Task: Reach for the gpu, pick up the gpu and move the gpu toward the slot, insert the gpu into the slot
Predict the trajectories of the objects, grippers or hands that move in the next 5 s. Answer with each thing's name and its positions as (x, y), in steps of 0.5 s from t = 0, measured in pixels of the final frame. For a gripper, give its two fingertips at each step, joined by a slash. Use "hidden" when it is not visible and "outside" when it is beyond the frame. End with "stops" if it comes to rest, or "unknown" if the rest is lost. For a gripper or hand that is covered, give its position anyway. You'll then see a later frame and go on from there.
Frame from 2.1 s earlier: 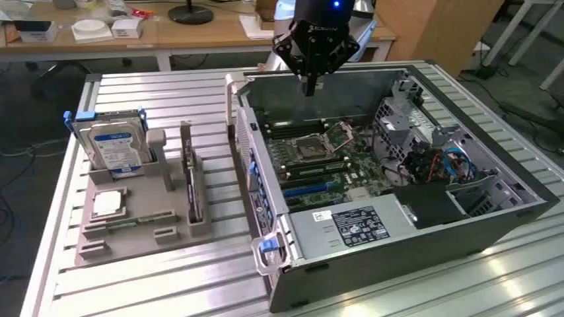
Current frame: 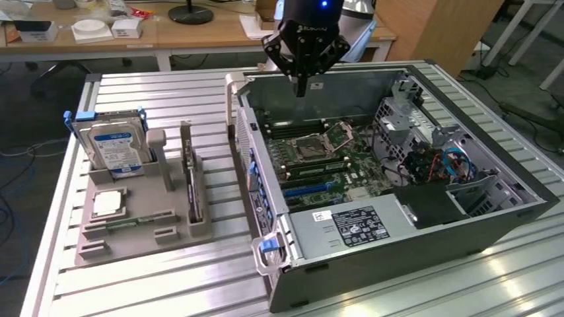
gripper: (297, 94)/(297, 94) (292, 95)/(292, 95) (288, 95)/(288, 95) (282, 96)/(282, 96) (277, 96)/(277, 96) (272, 97)/(272, 97) (267, 97)/(267, 97) (262, 98)/(262, 98) (258, 98)/(258, 98) (253, 99)/(253, 99) (249, 99)/(249, 99)

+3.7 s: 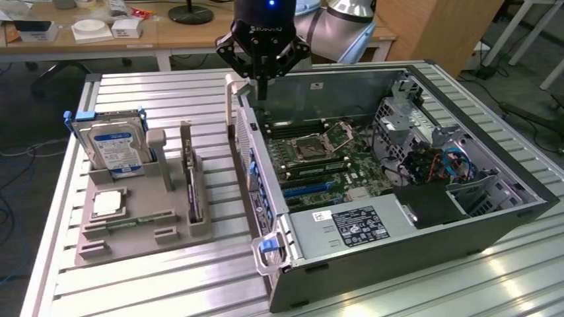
gripper: (260, 98)/(260, 98) (256, 99)/(256, 99) (252, 99)/(252, 99) (248, 99)/(247, 99) (243, 100)/(243, 100) (238, 100)/(238, 100) (233, 101)/(233, 101) (228, 102)/(228, 102) (223, 102)/(223, 102) (219, 103)/(219, 103) (214, 103)/(214, 103)

